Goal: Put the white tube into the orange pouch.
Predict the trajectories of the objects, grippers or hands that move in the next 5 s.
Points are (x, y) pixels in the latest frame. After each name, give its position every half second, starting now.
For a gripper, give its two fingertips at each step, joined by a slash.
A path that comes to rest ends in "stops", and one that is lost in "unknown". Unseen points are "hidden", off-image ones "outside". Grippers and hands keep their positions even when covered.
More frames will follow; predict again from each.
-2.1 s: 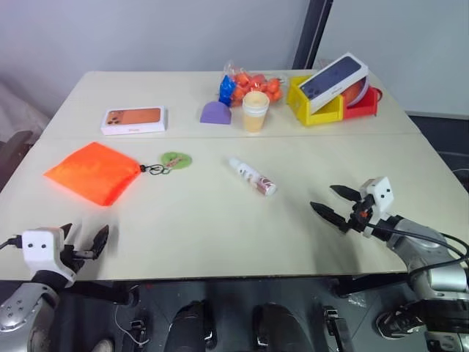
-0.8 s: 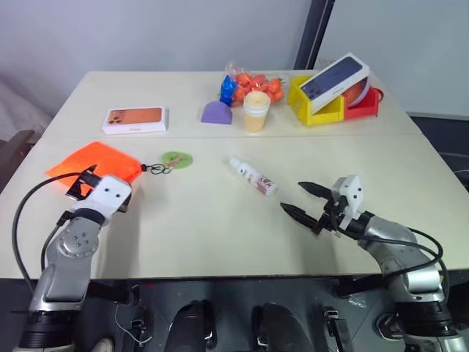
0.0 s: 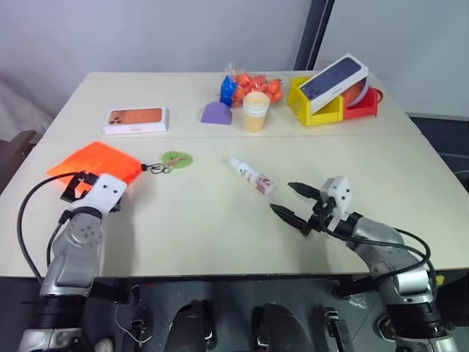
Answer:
orange drawstring pouch: (96, 172) (99, 170) (113, 172) (140, 183) (167, 194) (158, 197) (162, 197) (166, 197) (166, 197) (166, 199) (165, 202)
white tube: (254, 177) (254, 177) (254, 177) (254, 177) (254, 177) (251, 176) (250, 175) (250, 183) (241, 203) (221, 203) (214, 200)
green kiwi keychain: (176, 160) (177, 160) (178, 160) (181, 161) (185, 161) (184, 167) stops
left gripper: (95, 177)/(121, 192) (112, 182)/(121, 188) (139, 186)/(143, 188) (156, 195)/(159, 197) (172, 204)/(175, 205) (156, 201)/(160, 204) (181, 205)/(184, 207) (196, 204)/(200, 206) (198, 202)/(202, 203) (200, 203)/(204, 204) (206, 204)/(210, 206)
right gripper: (270, 204)/(287, 183) (266, 206)/(284, 183) (262, 208)/(279, 185) (259, 199)/(278, 179) (256, 190)/(276, 172) (253, 191)/(272, 177) (254, 186)/(269, 177) (257, 193)/(268, 184) (252, 215)/(262, 202) (233, 215)/(241, 201) (226, 211)/(234, 197)

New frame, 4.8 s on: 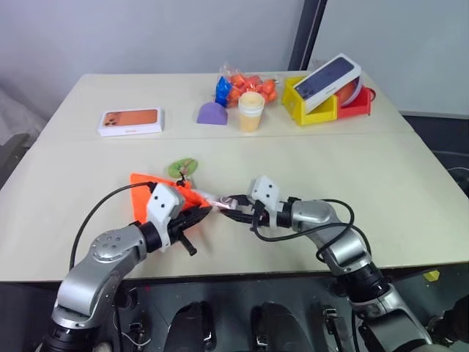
orange drawstring pouch: (166, 202) (163, 202) (165, 202) (166, 202) (164, 203) (162, 205) (161, 209) (162, 209) (164, 210) (165, 211) (167, 213)
white tube: (209, 199) (221, 202) (228, 199) (226, 212) (212, 215) (204, 209) (198, 216) (211, 211) (218, 221) (213, 229) (202, 228)
left gripper: (209, 206)/(213, 208) (202, 202)/(205, 203) (191, 219)/(194, 220) (188, 220)/(192, 221) (193, 221)/(197, 223) (197, 222)/(201, 224) (198, 215)/(202, 217) (201, 219)/(205, 220) (201, 218)/(205, 219) (203, 217)/(206, 219) (204, 222)/(208, 223)
right gripper: (220, 210)/(229, 197) (234, 212)/(243, 198) (243, 210)/(251, 195) (241, 222)/(249, 206) (227, 224)/(235, 209) (220, 219)/(227, 203) (214, 225)/(222, 209) (226, 220)/(235, 205) (234, 229)/(242, 214) (230, 236)/(237, 219) (228, 237)/(235, 213)

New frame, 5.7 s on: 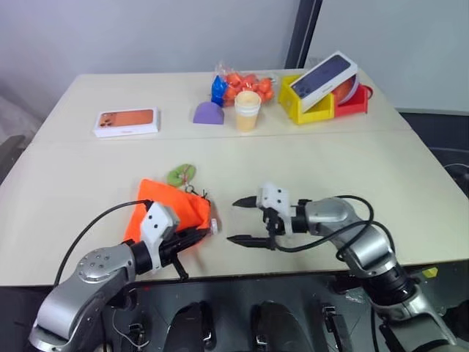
white tube: (186, 227) (186, 222) (186, 216) hidden hidden hidden hidden hidden hidden hidden hidden
green kiwi keychain: (181, 175) (181, 175) (181, 175) (179, 176) (177, 176) (175, 177) (177, 176) (179, 175) (180, 176) (183, 175) (202, 179)
left gripper: (207, 228)/(210, 230) (192, 225)/(202, 233) (174, 219)/(192, 235) (159, 214)/(179, 229) (152, 210)/(171, 224) (141, 199)/(162, 211) (135, 203)/(157, 213) (136, 200)/(158, 210) (149, 185)/(171, 193) (178, 171)/(197, 174) (184, 167)/(202, 173)
right gripper: (226, 238)/(232, 205) (216, 209)/(223, 188) (200, 178)/(206, 171) (196, 185)/(204, 176) (202, 191)/(206, 187) (197, 187)/(215, 172) (176, 189)/(187, 176) (194, 187)/(197, 182) (228, 195)/(228, 184) (231, 195)/(230, 179) (246, 188)/(252, 174)

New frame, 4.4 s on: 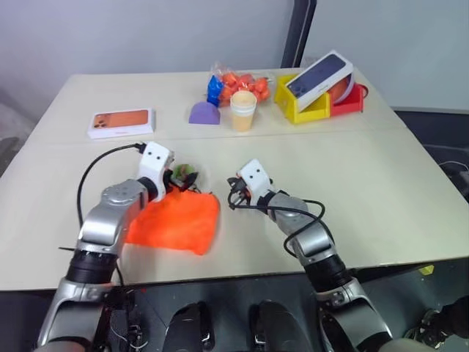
orange drawstring pouch: (174, 219) (174, 219) (175, 219) (175, 219) (177, 219) (179, 219) (196, 214) stops
green kiwi keychain: (183, 175) (198, 179) (217, 183) (236, 187) (243, 187) (253, 188) (275, 173) (275, 171) (273, 171) (273, 170) (273, 167)
left gripper: (179, 169)/(199, 172) (183, 168)/(201, 173) (189, 164)/(206, 173) (195, 160)/(211, 172) (174, 168)/(191, 180) (167, 176)/(184, 188) (188, 174)/(204, 188) (240, 173)/(254, 197) (240, 172)/(256, 198) (242, 177)/(262, 199) (245, 183)/(262, 197)
right gripper: (229, 194)/(227, 180) (243, 189)/(248, 175) (258, 182)/(270, 170) (273, 175)/(292, 166) (260, 187)/(273, 177) (255, 194)/(261, 188) (271, 184)/(275, 180) (268, 181)/(272, 177) (267, 181)/(271, 177) (267, 180)/(271, 177) (267, 177)/(271, 174)

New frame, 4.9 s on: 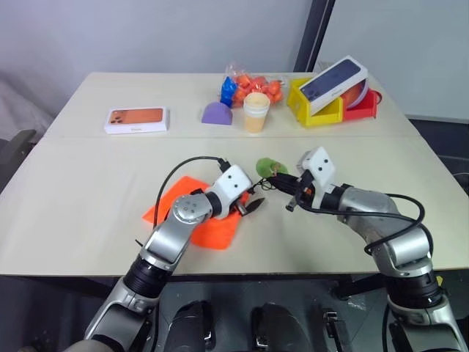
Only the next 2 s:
orange drawstring pouch: (197, 212) (193, 210) (188, 209) stops
white tube: hidden (202, 220) (197, 221) stops
green kiwi keychain: (272, 169) (278, 161) (280, 158) (273, 167) (267, 175)
left gripper: (245, 181)/(265, 197) (242, 188)/(250, 197) (234, 199)/(237, 206) (218, 193)/(228, 207) (193, 171)/(211, 189)
right gripper: (266, 179)/(270, 175) (272, 171)/(276, 167) (274, 168)/(278, 164) (270, 177)/(282, 166) (270, 192)/(288, 173)

